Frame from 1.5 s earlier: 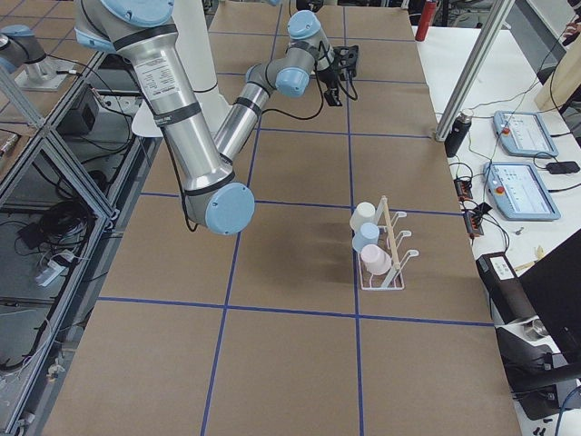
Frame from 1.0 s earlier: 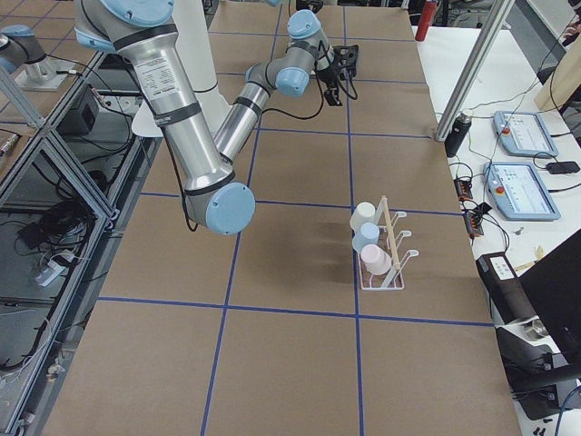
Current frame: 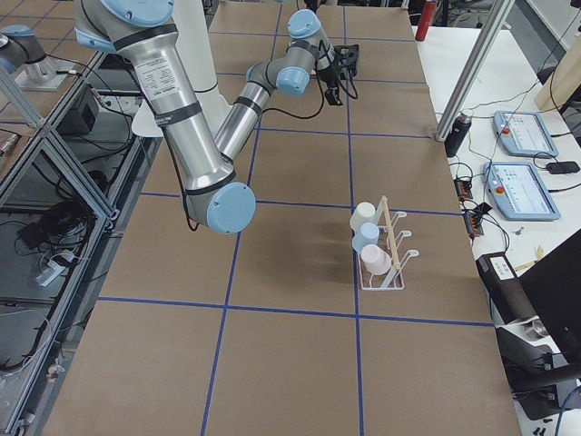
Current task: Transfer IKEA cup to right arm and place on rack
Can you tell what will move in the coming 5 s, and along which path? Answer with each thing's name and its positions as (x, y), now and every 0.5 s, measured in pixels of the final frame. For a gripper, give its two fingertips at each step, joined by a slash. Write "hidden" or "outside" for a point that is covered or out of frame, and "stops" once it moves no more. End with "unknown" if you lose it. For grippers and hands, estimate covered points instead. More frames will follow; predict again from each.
light blue cup: hidden hidden hidden (377, 27) (374, 33) (371, 38) (369, 43) (367, 48) (365, 53) (364, 57) (363, 59)
robot's left gripper: (310, 24)/(310, 24) (342, 6)/(342, 6) (368, 4)/(368, 5) (371, 34)/(371, 34) (364, 49)/(364, 49) (363, 49)/(363, 48) (358, 49)/(359, 49) (352, 56)/(353, 55) (352, 57)/(352, 56) (352, 61)/(352, 60) (351, 63)/(351, 62)
robot's right gripper: (344, 80)/(340, 104) (344, 79)/(340, 102) (345, 74)/(342, 98) (352, 63)/(346, 89) (367, 56)/(360, 83) (371, 46)/(364, 72) stops

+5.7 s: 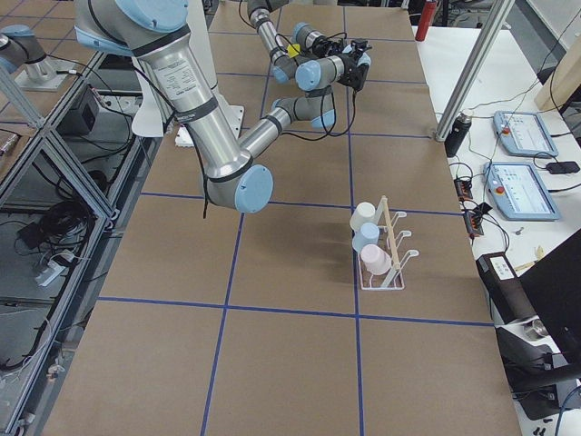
light blue cup: (361, 60) (365, 59) (368, 57) (380, 74) (401, 111) (418, 156) (422, 221) (423, 236) (424, 242) (424, 247) (416, 254)
robot's left gripper: (348, 65)/(349, 64) (346, 66)/(349, 62) (339, 73)/(352, 52) (340, 72)/(353, 49) (348, 68)/(357, 44) (349, 60)/(355, 40) (348, 44)/(353, 27) stops
robot's right gripper: (369, 47)/(362, 70) (370, 49)/(365, 67) (373, 48)/(368, 66) (391, 53)/(386, 72) (415, 92)/(411, 111) (433, 156)/(432, 175) (438, 211)/(439, 230) (443, 231)/(445, 250) (445, 235)/(448, 253) (440, 236)/(443, 253) (436, 240)/(439, 258)

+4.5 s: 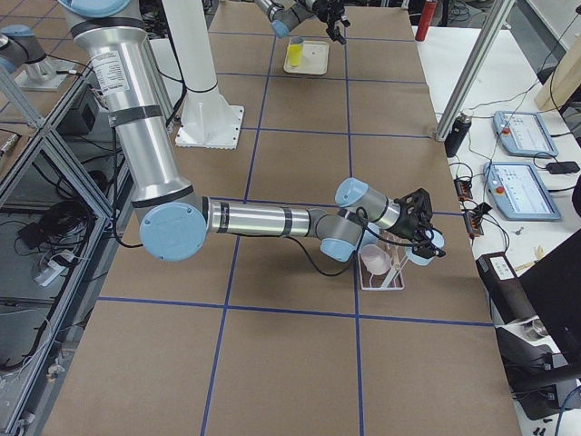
light blue cup: (425, 247) (417, 254) (411, 259) stops
robot's left gripper: (345, 41)/(349, 25) (345, 41)/(348, 25) (345, 41)/(348, 25) (344, 40)/(348, 25) (342, 27)/(343, 20) (324, 19)/(321, 18) (305, 14)/(299, 18) (302, 20)/(295, 26) (303, 31)/(297, 37) (303, 34)/(297, 40) (300, 38)/(298, 40)
robot's right gripper: (440, 236)/(443, 253) (436, 240)/(439, 258) (433, 234)/(437, 259) (436, 217)/(443, 244) (429, 173)/(432, 204) (414, 132)/(410, 163) (396, 108)/(389, 138) (392, 105)/(384, 135) (387, 105)/(380, 134) stops

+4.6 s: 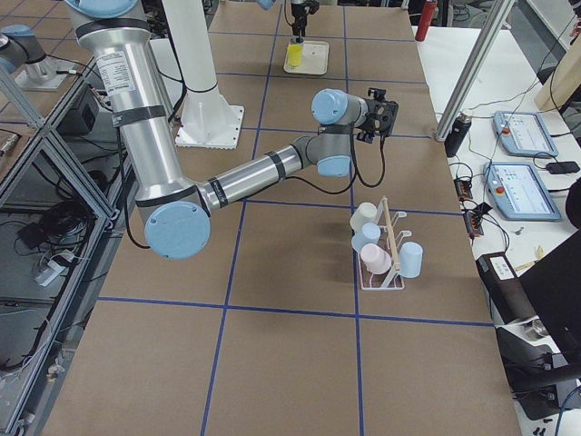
grey cup: (297, 47) (306, 41) (315, 35) (330, 28) (348, 25) (360, 30) (372, 35) (374, 38) (375, 41) (373, 45) (370, 50)
robot's left gripper: (302, 35)/(297, 40) (299, 39)/(298, 40) (305, 33)/(305, 33) (332, 18)/(332, 18) (352, 16)/(352, 16) (360, 32)/(361, 32) (365, 40)/(365, 39) (371, 39)/(371, 39) (366, 47)/(367, 46) (362, 51)/(363, 50) (357, 56)/(357, 55)
robot's right gripper: (385, 103)/(377, 132) (385, 103)/(377, 132) (383, 102)/(376, 131) (376, 96)/(369, 124) (371, 86)/(365, 112) (367, 72)/(360, 98) (370, 50)/(361, 75) (371, 38)/(362, 63) stops

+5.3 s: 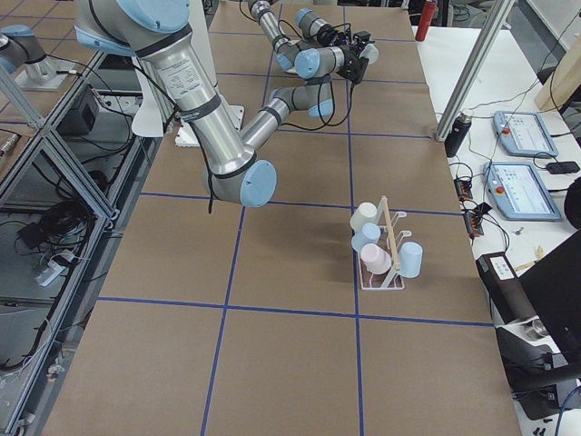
grey cup: (368, 53) (367, 53) (366, 54) (365, 54) (376, 62) (387, 71) (399, 84) (407, 132) (416, 179) (420, 207) (420, 220)
robot's left gripper: (355, 56)/(356, 55) (354, 56)/(354, 55) (352, 57)/(352, 57) (352, 57)/(352, 56) (347, 60)/(355, 50) (342, 62)/(357, 41) (345, 62)/(358, 39) (345, 61)/(353, 41) (343, 46)/(348, 32) (341, 40)/(344, 29) (340, 40)/(344, 29)
robot's right gripper: (372, 41)/(363, 66) (372, 42)/(363, 66) (372, 42)/(363, 66) (372, 43)/(363, 65) (373, 45)/(366, 62) (382, 44)/(374, 62) (408, 74)/(402, 94) (427, 130)/(426, 149) (428, 182)/(433, 197) (428, 204)/(434, 219) (427, 208)/(433, 224)

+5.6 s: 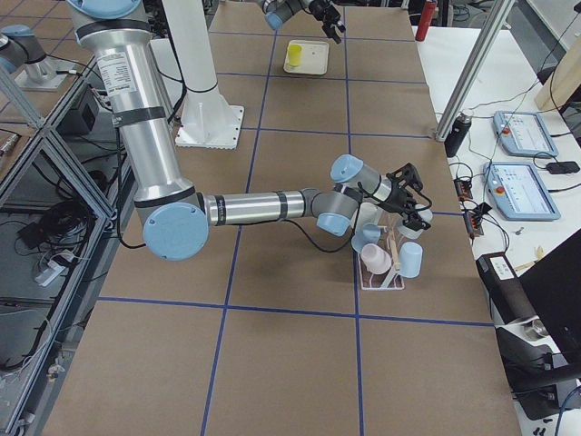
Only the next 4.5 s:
grey cup: (415, 223) (411, 226) (408, 229) (408, 231) (408, 234) (406, 237) (405, 240) stops
robot's left gripper: (340, 41)/(344, 31) (340, 42)/(344, 31) (340, 42)/(344, 31) (340, 42)/(344, 31) (340, 42)/(344, 31) (340, 42)/(344, 31) (339, 42)/(342, 32) (331, 36)/(332, 32) (315, 25)/(312, 27) (299, 28)/(296, 32)
robot's right gripper: (422, 211)/(428, 226) (414, 215)/(420, 231) (411, 217)/(417, 233) (410, 218)/(416, 234) (412, 223)/(417, 239) (413, 218)/(420, 240) (414, 203)/(421, 226) (405, 167)/(410, 192) (386, 130)/(387, 156) (379, 119)/(377, 146)

